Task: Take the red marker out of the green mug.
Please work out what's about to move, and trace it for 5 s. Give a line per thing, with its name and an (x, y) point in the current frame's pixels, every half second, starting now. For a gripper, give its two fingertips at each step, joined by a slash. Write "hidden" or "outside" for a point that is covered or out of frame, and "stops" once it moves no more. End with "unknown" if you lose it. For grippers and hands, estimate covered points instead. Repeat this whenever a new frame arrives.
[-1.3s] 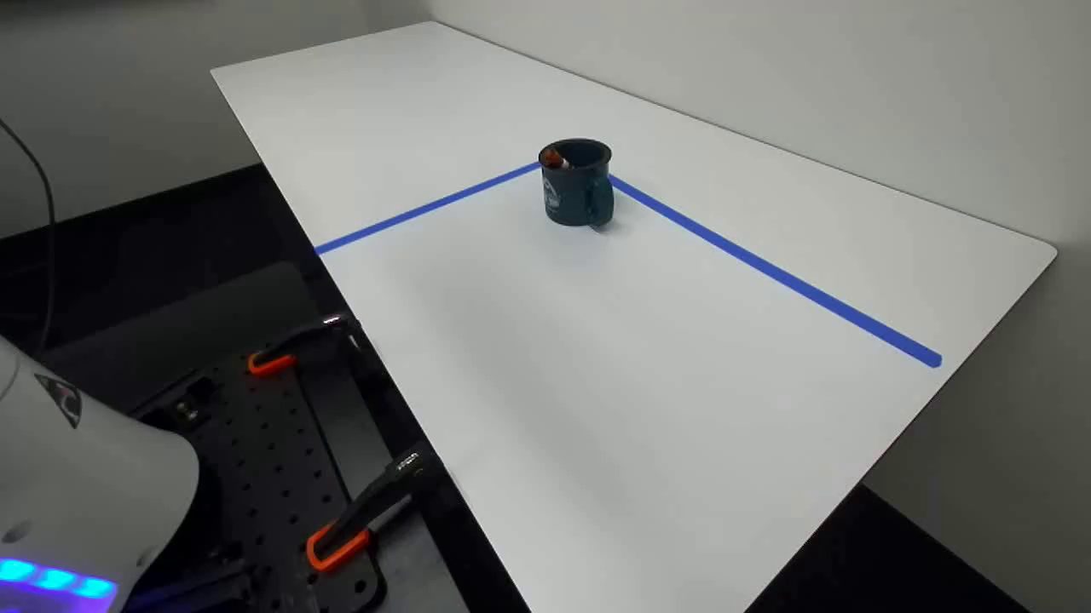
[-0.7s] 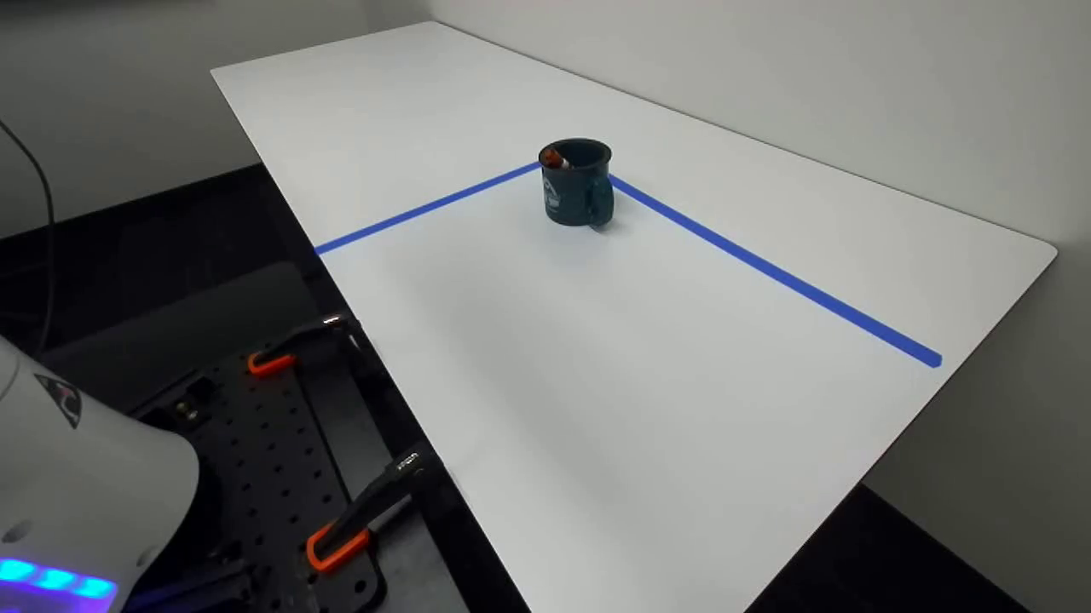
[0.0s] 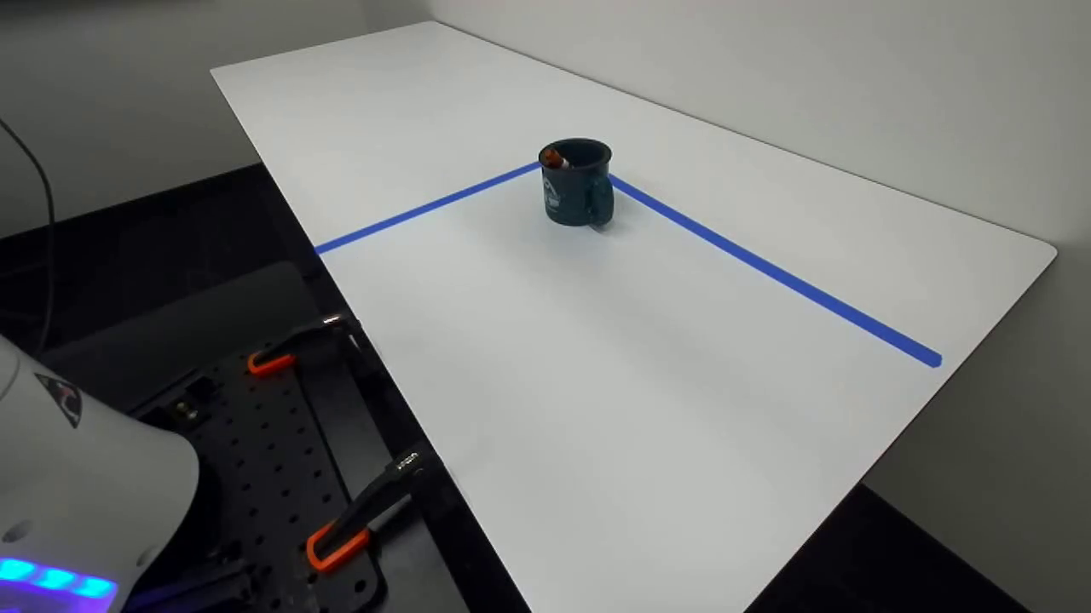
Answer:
red marker: (573, 180) (573, 180) (573, 180) (573, 180) (573, 180) (572, 180) (571, 179) (571, 179) (572, 175) (569, 149) (569, 107)
gripper: outside outside (512, 70)/(475, 53) (546, 111)/(512, 92) (566, 135)/(533, 115) (573, 153)/(541, 133) (566, 160)/(547, 147) (564, 164)/(550, 155) (561, 168)/(555, 164) (559, 142)/(553, 138) (552, 80)/(545, 77)

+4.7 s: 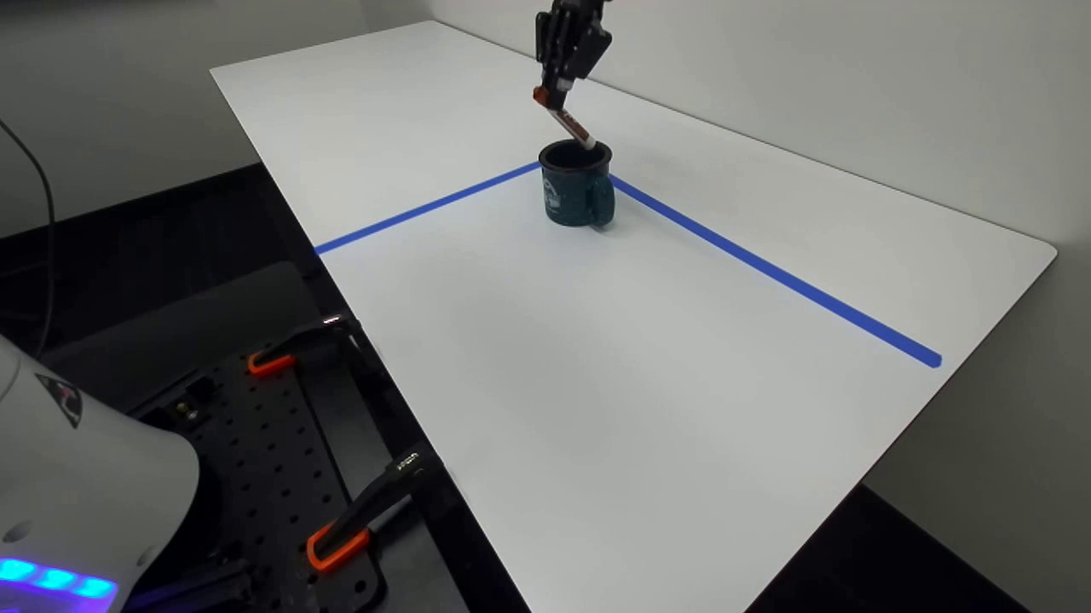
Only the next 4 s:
red marker: (564, 119) (575, 103) (614, 191) (614, 231) (601, 251) (595, 265) (605, 261) stops
gripper: (553, 110)/(546, 106) (562, 92)/(555, 89) (601, 187)/(594, 180) (603, 234)/(596, 225) (585, 258)/(580, 249) (578, 275)/(573, 266) (589, 271)/(580, 256) (616, 247)/(589, 208) (633, 166)/(595, 125)

